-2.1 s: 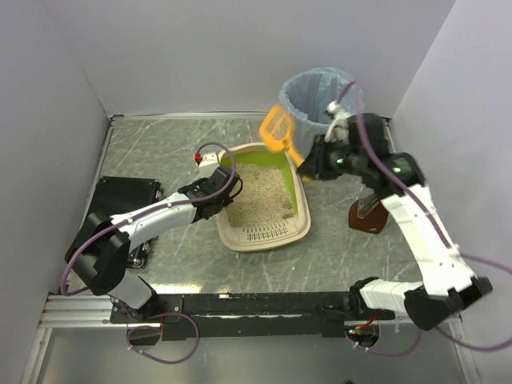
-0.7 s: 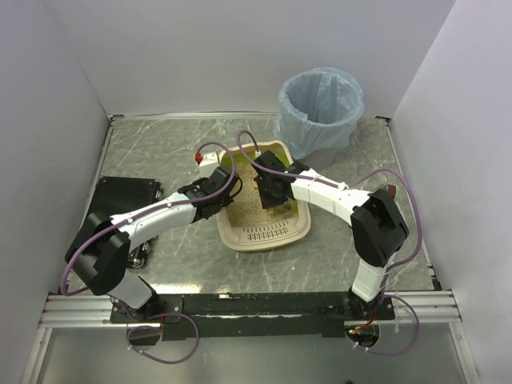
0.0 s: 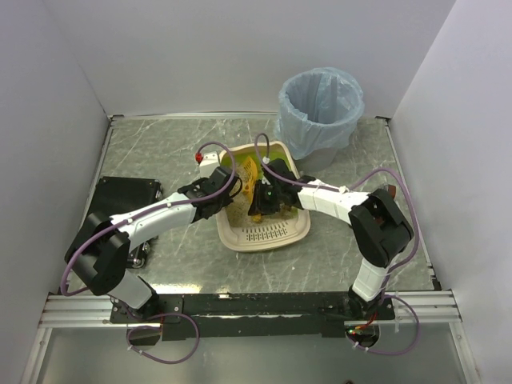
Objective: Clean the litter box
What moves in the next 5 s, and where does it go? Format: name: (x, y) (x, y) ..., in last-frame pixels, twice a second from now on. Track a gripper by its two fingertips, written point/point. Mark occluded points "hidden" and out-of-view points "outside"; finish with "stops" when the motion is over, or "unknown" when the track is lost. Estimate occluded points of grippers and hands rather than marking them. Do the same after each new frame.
orange litter scoop: (251, 183) (254, 190) (255, 193) (255, 196) (257, 190) (260, 188) (265, 187) (263, 184) (263, 185) (266, 184) (270, 179)
robot's left gripper: (220, 196)/(223, 196) (221, 197)/(224, 196) (221, 196)/(225, 196) (222, 195)/(226, 195) (228, 190)/(232, 191) (230, 190)/(233, 191) (227, 190)/(231, 190) (219, 195)/(223, 195) stops
robot's right gripper: (249, 214)/(253, 214) (250, 216)/(253, 217) (252, 216)/(255, 218) (256, 223)/(259, 225) (252, 218)/(254, 220) (253, 218)/(256, 220) (259, 216)/(262, 218) (264, 220)/(266, 221) (271, 220)/(271, 221) (276, 222)/(276, 223) (276, 216)/(277, 217)

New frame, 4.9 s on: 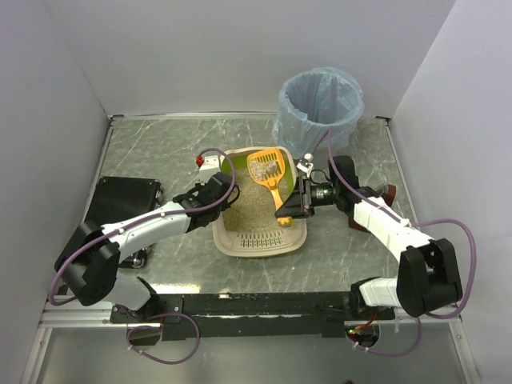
orange litter scoop: (269, 177) (274, 184) (275, 188) (276, 189) (274, 186) (269, 179) (267, 183) (270, 186) (268, 181) (273, 160) (302, 121)
grey litter clump: (268, 169) (271, 176) (273, 182) (273, 181) (270, 180) (263, 174) (261, 178) (263, 183) (259, 178) (263, 156) (291, 114)
robot's right gripper: (275, 214)/(276, 215) (280, 222)/(281, 223) (281, 225)/(282, 226) (282, 225)/(283, 227) (283, 224)/(284, 226) (278, 219)/(279, 221) (279, 223)/(280, 224) (280, 225)/(281, 226) (275, 223)/(276, 225) (276, 206)/(277, 207) (297, 163)/(298, 165)

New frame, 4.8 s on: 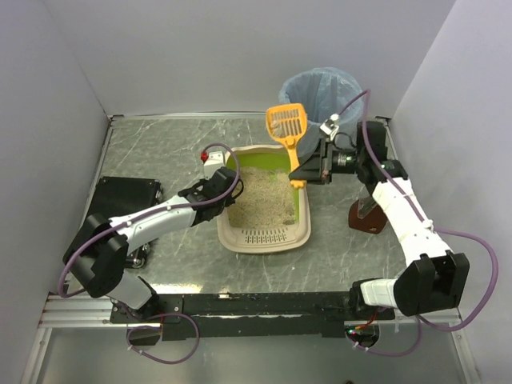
orange litter scoop: (289, 134) (332, 91) (333, 93) (335, 99) (332, 100) (314, 104) (297, 135) (281, 174) (266, 192) (250, 195) (240, 197)
grey litter clump: (277, 128) (323, 84) hidden hidden hidden hidden hidden hidden hidden hidden hidden
robot's right gripper: (289, 176)/(290, 178) (319, 127)/(320, 129) (331, 131)/(335, 132) (344, 140)/(348, 140) (346, 141)/(351, 139) (325, 140)/(330, 138) (280, 224)/(283, 223) (282, 229)/(285, 229) (271, 221)/(275, 221) (249, 229)/(252, 228) (234, 230)/(237, 231)

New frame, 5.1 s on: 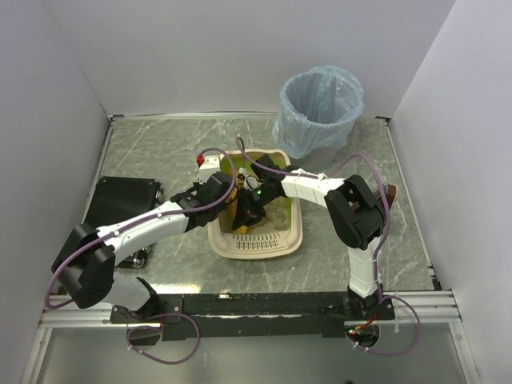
orange litter scoop: (238, 197) (242, 183) (249, 177) (254, 183) (251, 186) (253, 191) (254, 172) (255, 177) (257, 176) (261, 164) (298, 125)
grey litter clump: hidden hidden (238, 167) (241, 173) (238, 176) (242, 181) (249, 160) (258, 163) (262, 164) (265, 154) (303, 115)
robot's right gripper: (233, 230)/(236, 230) (239, 216)/(241, 217) (250, 213)/(252, 214) (259, 219)/(259, 221) (259, 219)/(259, 221) (261, 214)/(261, 217) (263, 215)/(263, 217) (261, 219)/(262, 221) (263, 223)/(264, 224) (264, 212)/(265, 213) (288, 171)/(289, 172)

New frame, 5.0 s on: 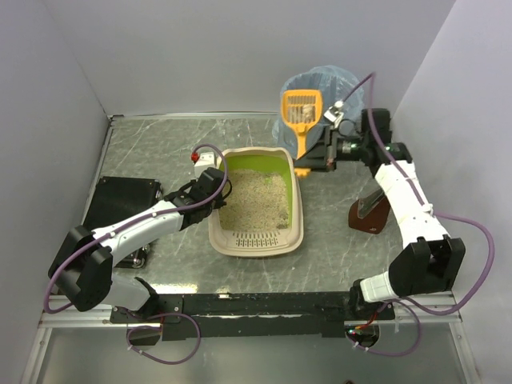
orange litter scoop: (302, 121) (356, 91) (349, 96) (339, 98) (333, 97) (318, 102) (285, 169) (293, 177) (279, 184) (265, 191) (263, 191)
grey litter clump: (307, 111) (357, 87) hidden hidden hidden hidden hidden hidden hidden hidden hidden
robot's left gripper: (215, 195)/(219, 195) (216, 194)/(220, 193) (217, 193)/(220, 193) (217, 193)/(220, 193) (217, 193)/(220, 193) (219, 187)/(223, 188) (237, 178)/(240, 180) (245, 139)/(260, 158) (241, 146)/(257, 167) (247, 161)/(258, 183) (257, 172)/(257, 172)
robot's right gripper: (294, 164)/(295, 166) (334, 131)/(337, 133) (337, 140)/(342, 139) (347, 145)/(352, 144) (353, 141)/(357, 139) (320, 150)/(325, 148) (290, 217)/(293, 216) (295, 224)/(298, 224) (285, 232)/(286, 232) (276, 241)/(277, 241) (274, 231)/(288, 224)

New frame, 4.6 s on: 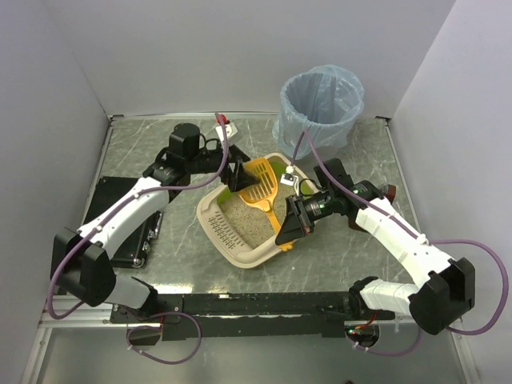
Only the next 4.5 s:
orange litter scoop: (262, 193) (263, 190) (255, 167) (249, 158) (245, 158) (250, 160) (266, 169) (282, 186) (277, 186) (275, 187)
robot's left gripper: (250, 162)/(260, 182) (256, 173)/(256, 173) (231, 156)/(231, 156) (224, 150)/(224, 150) (221, 151)/(221, 151) (224, 154)/(224, 154) (202, 172)/(218, 158) (190, 224)/(211, 209) (202, 227)/(221, 212) (205, 230)/(226, 214)
robot's right gripper: (275, 242)/(277, 241) (277, 219)/(294, 210) (297, 190)/(316, 189) (284, 171)/(296, 175) (286, 159)/(293, 161) (287, 161)/(288, 161) (302, 157)/(304, 158) (299, 178)/(302, 179) (290, 174)/(293, 175) (289, 179)/(292, 180)

